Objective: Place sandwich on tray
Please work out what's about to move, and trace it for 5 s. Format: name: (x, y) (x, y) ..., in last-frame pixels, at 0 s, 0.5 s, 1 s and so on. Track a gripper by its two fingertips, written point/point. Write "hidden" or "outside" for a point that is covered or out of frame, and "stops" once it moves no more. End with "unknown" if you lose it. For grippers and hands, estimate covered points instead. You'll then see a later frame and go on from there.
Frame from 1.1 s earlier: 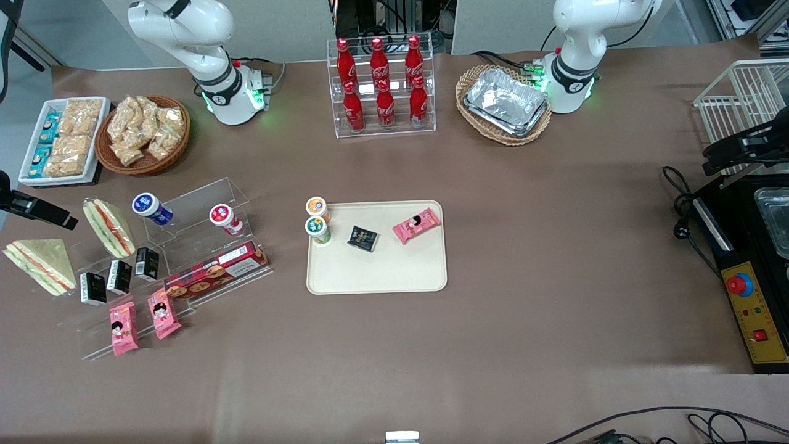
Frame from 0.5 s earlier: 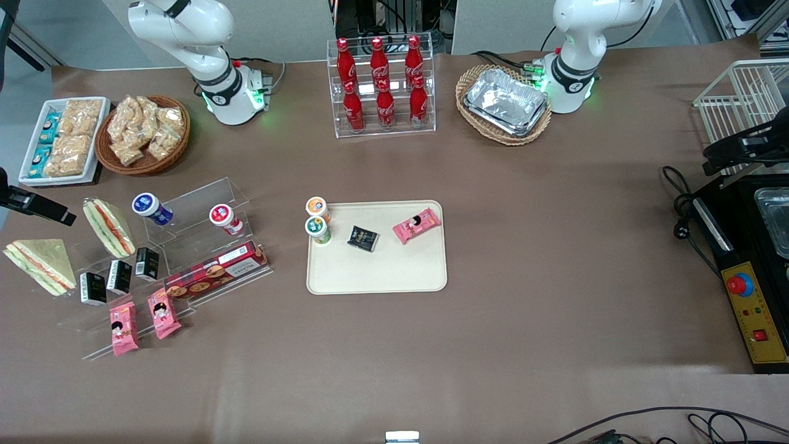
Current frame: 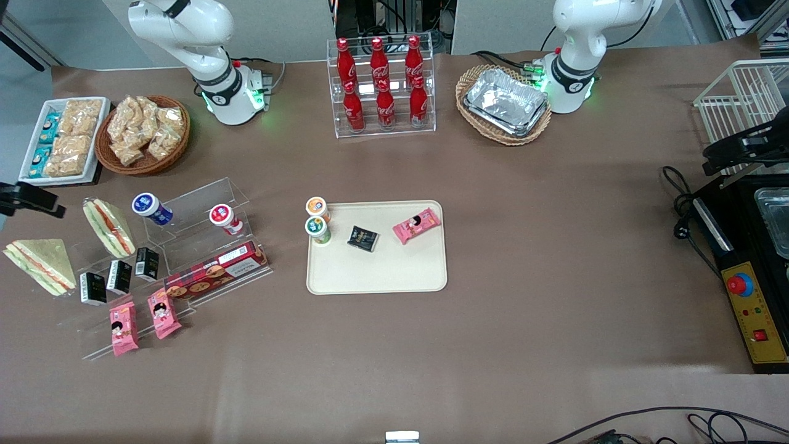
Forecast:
wrapped triangular sandwich: (44, 264) (44, 264) (44, 264) (44, 264) (44, 264) (44, 264) (44, 264) (44, 264) (32, 263) (16, 238) (62, 235)
black two-finger gripper: (60, 217)/(65, 208) (16, 203)/(21, 195) outside outside (26, 228)/(30, 221) (39, 237)/(42, 230) (43, 245)/(48, 237) (42, 250)/(47, 244) (23, 249)/(28, 243) outside (74, 226)/(80, 217)

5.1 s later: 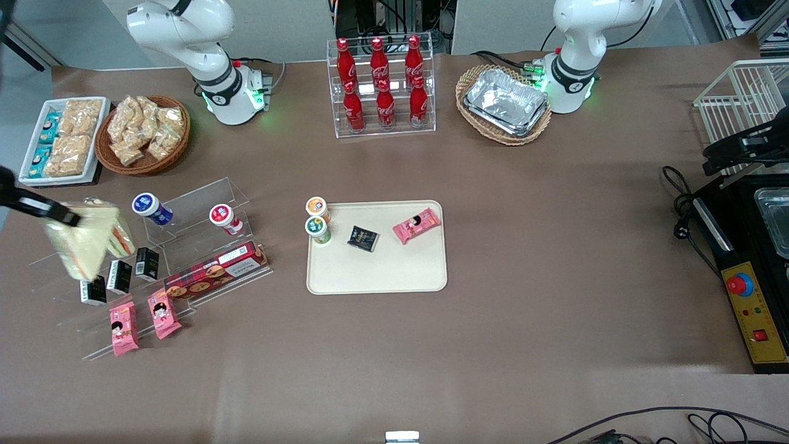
wrapped triangular sandwich: (81, 237) (167, 234) (244, 234) (302, 248) (340, 264) (361, 266) (369, 266) stops
black two-finger gripper: (74, 226)/(80, 217) (161, 226)/(168, 216) (238, 235)/(244, 223) (305, 256)/(304, 241) (347, 273)/(345, 257) (363, 276)/(364, 259) (366, 279)/(370, 260) (364, 286)/(368, 269) (341, 291)/(347, 278) (277, 286)/(285, 277) (198, 261)/(204, 252)

